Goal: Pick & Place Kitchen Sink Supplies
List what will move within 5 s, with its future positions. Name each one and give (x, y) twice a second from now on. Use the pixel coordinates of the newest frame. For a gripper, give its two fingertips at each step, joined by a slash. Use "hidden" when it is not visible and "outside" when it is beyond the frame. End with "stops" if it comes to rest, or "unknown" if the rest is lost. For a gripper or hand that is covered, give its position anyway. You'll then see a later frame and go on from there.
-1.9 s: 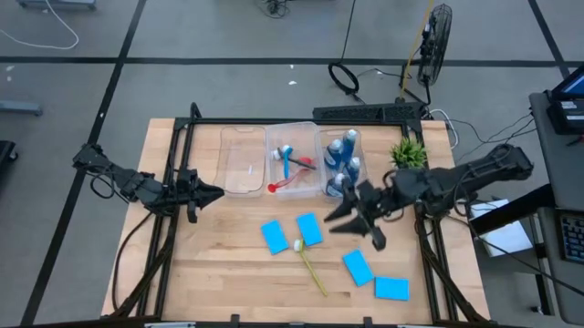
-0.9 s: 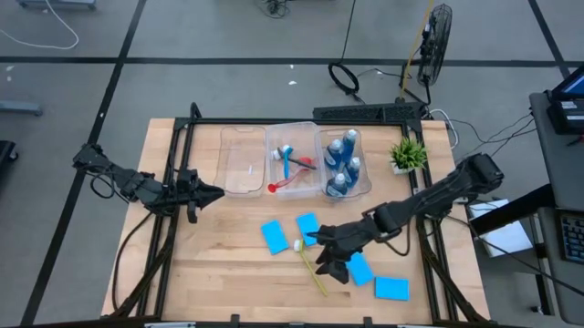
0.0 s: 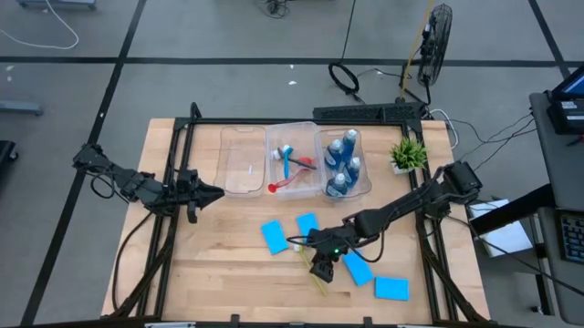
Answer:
yellow dish brush: (310, 267) (310, 267) (310, 267) (311, 266) (315, 265) (317, 263) (310, 266) (343, 264) (310, 237) (290, 168) (290, 151)
robot's right gripper: (310, 272)/(312, 264) (313, 265)/(316, 256) (307, 270)/(311, 261) (308, 267)/(312, 257) (308, 267)/(312, 258) (311, 268)/(311, 268) (306, 274)/(306, 274) (335, 280)/(334, 279) (330, 273)/(329, 272) (283, 169)/(283, 169) (285, 128)/(286, 128)

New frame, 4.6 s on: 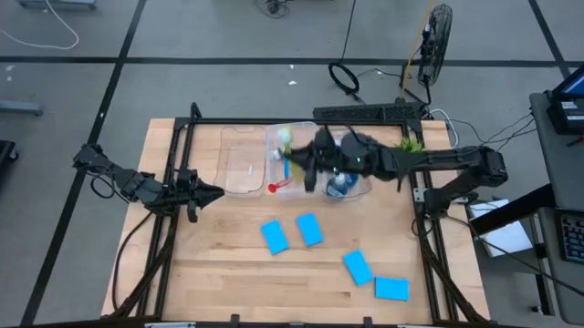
robot's right gripper: (284, 155)/(285, 155) (286, 127)/(286, 127) (293, 139)/(294, 139) (293, 145)/(294, 145) (287, 156)/(288, 155) (281, 155)/(287, 150) (271, 161)/(274, 151) (330, 225)/(329, 214) (377, 269)/(379, 259) (393, 281)/(395, 271) (397, 286)/(398, 277)

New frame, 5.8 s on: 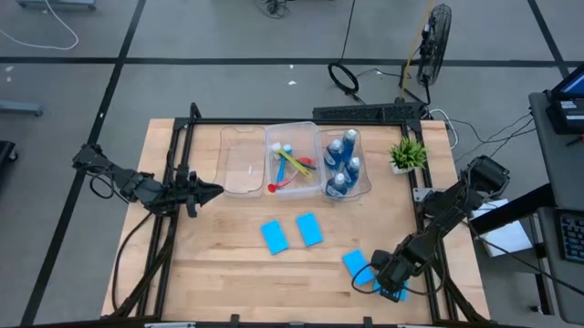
blue sponge: (390, 288) (400, 280) (391, 267) (378, 257) (387, 261) (348, 232) (308, 202) (284, 184) (259, 165) stops
robot's left gripper: (224, 188)/(225, 191) (224, 188)/(225, 191) (224, 189)/(225, 191) (224, 189)/(225, 191) (224, 189)/(225, 191) (224, 188)/(224, 190) (224, 188)/(224, 190) (225, 183)/(225, 185) (234, 176)/(235, 181) (245, 166)/(250, 179) (255, 159)/(263, 171)
robot's right gripper: (396, 268)/(398, 264) (405, 264)/(405, 264) (401, 263)/(401, 263) (371, 252)/(371, 252) (390, 264)/(390, 264) (345, 231)/(345, 231) (310, 200)/(310, 200) (281, 169)/(281, 169) (263, 162)/(263, 162) stops

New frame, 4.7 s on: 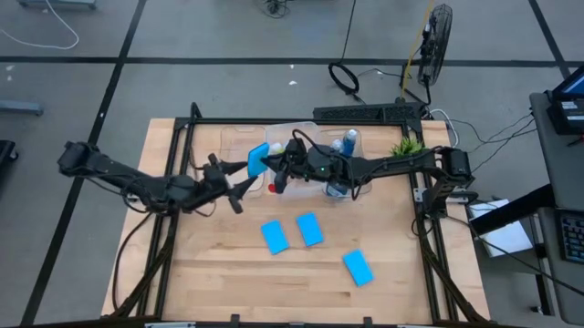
blue sponge: (258, 159) (257, 162) (248, 160) (245, 159) (241, 158) stops
robot's left gripper: (250, 163)/(258, 177) (260, 165)/(263, 170) (251, 163)/(252, 164) (236, 155)/(236, 156) (238, 159)/(239, 159) (241, 159)/(241, 159) (240, 157)/(244, 158) (238, 151)/(247, 155) (243, 172)/(246, 177) (243, 192)/(244, 199) (242, 189)/(244, 198)
robot's right gripper: (262, 158)/(262, 158) (261, 162)/(261, 162) (262, 165)/(264, 161) (278, 167)/(279, 156) (310, 173)/(311, 164) (326, 173)/(326, 165) (326, 177)/(326, 169) (328, 193)/(326, 184) (334, 226)/(331, 218) (353, 261)/(353, 255) (371, 280)/(372, 274)

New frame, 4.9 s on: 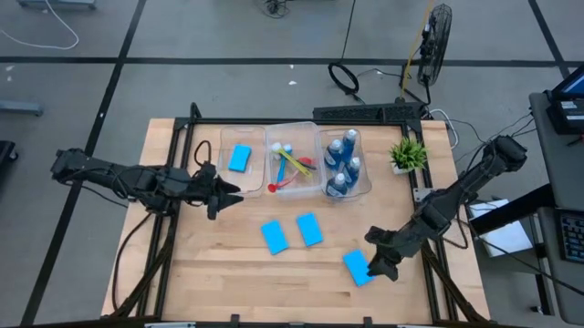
robot's right gripper: (367, 275)/(368, 269) (377, 283)/(380, 278) (362, 270)/(365, 265) (361, 255)/(365, 247) (374, 256)/(379, 248) (354, 264)/(357, 257) (361, 273)/(366, 268) (361, 266)/(366, 262) (357, 261)/(363, 257) stops

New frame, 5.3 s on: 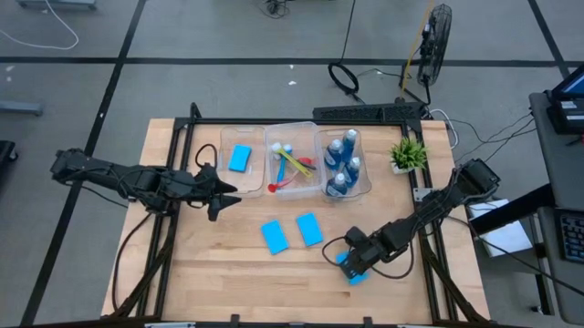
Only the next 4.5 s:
blue sponge: (352, 267) (317, 236) (287, 190) (285, 185) (284, 180) (282, 177) (281, 178) (266, 170) (248, 159) (233, 151)
robot's left gripper: (239, 190)/(242, 200) (240, 191)/(243, 199) (258, 187)/(259, 197) (264, 175)/(267, 186) (272, 177)/(274, 187) (285, 174)/(290, 184) (286, 176)/(287, 178) (269, 170)/(269, 171) (229, 154)/(230, 154) (235, 153)/(236, 153)
robot's right gripper: (351, 256)/(352, 256) (310, 240)/(310, 240) (289, 184)/(289, 184) (286, 167)/(286, 167) (285, 167)/(285, 167) (285, 167)/(285, 167) (285, 168)/(285, 168) (284, 171)/(288, 165) (291, 177)/(296, 166) (322, 179)/(326, 169)

